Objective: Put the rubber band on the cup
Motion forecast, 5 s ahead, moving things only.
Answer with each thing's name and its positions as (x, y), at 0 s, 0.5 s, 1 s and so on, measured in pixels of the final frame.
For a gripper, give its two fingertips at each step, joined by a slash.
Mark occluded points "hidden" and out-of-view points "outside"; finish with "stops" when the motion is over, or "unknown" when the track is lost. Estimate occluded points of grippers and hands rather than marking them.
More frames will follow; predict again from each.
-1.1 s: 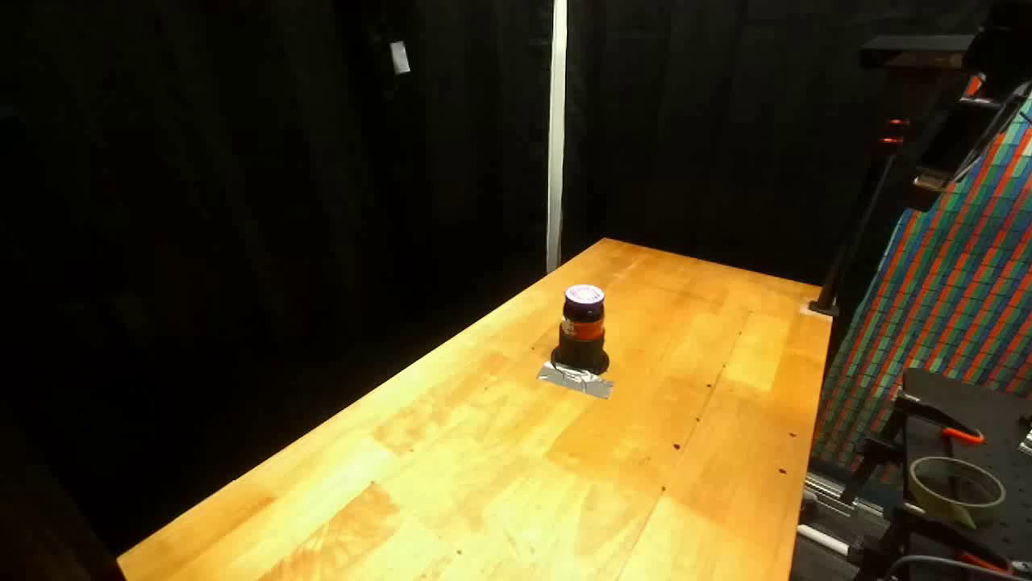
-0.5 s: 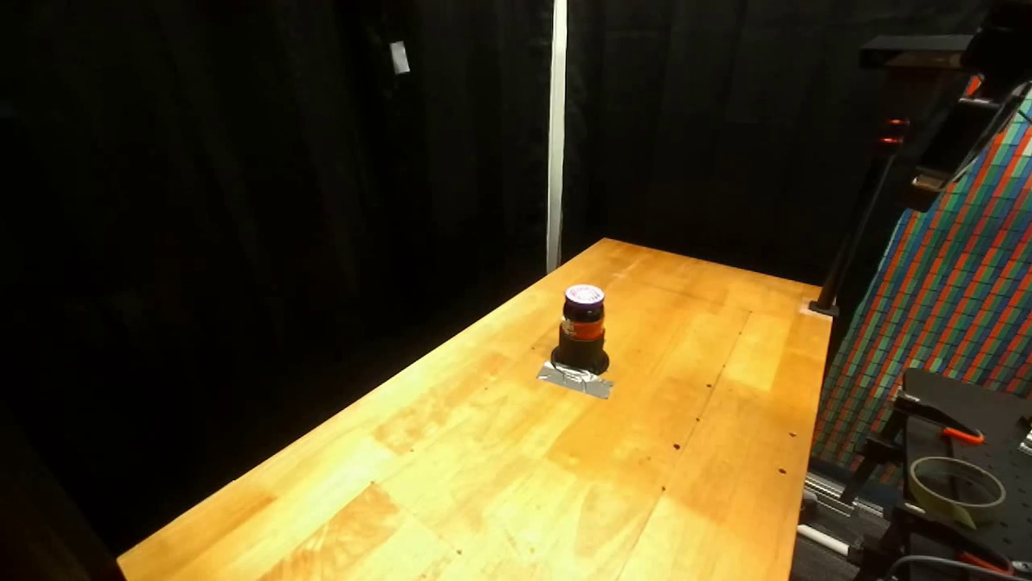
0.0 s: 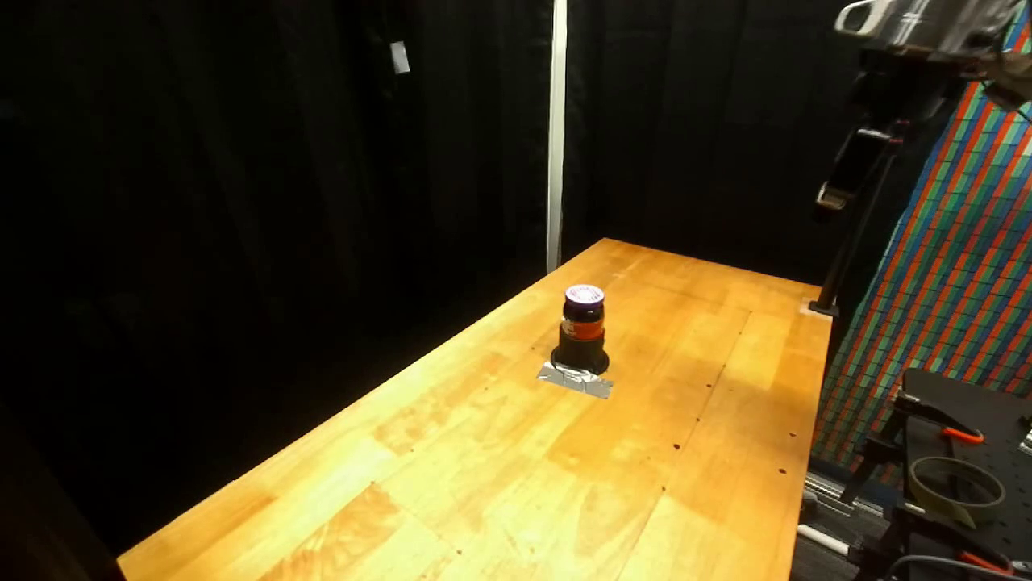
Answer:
thin tan rubber band: (822, 216) (729, 256) (619, 302) (575, 303) (561, 310) (565, 314) (572, 318) (581, 318) (588, 319) (597, 324) (609, 316)
gripper: (830, 201)/(820, 224) (725, 246)/(725, 266) (628, 274)/(622, 295) (581, 279)/(572, 301) (577, 284)/(567, 307) (580, 294)/(570, 317) (594, 301)/(582, 325) (627, 305)/(617, 330) (630, 319)/(623, 337) (632, 341)/(631, 346) (653, 321)/(652, 326)

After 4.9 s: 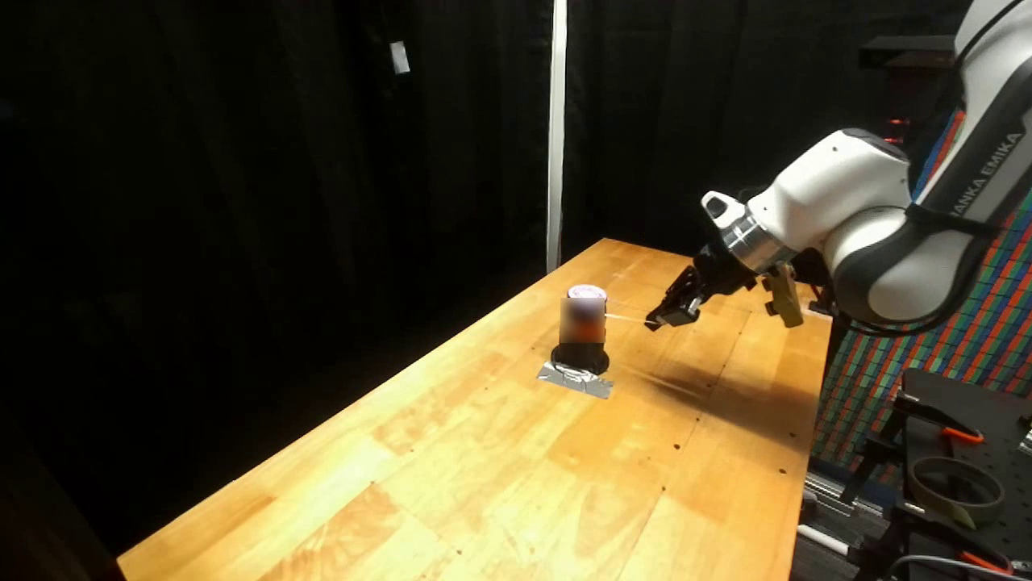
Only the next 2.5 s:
thin tan rubber band: (608, 316) (616, 318) (593, 316) (584, 315) stops
gripper: (651, 324)/(649, 329) (664, 323)/(663, 329) (646, 306)/(644, 312) (662, 316)/(660, 321) (694, 339)/(692, 343) (740, 349)/(737, 359)

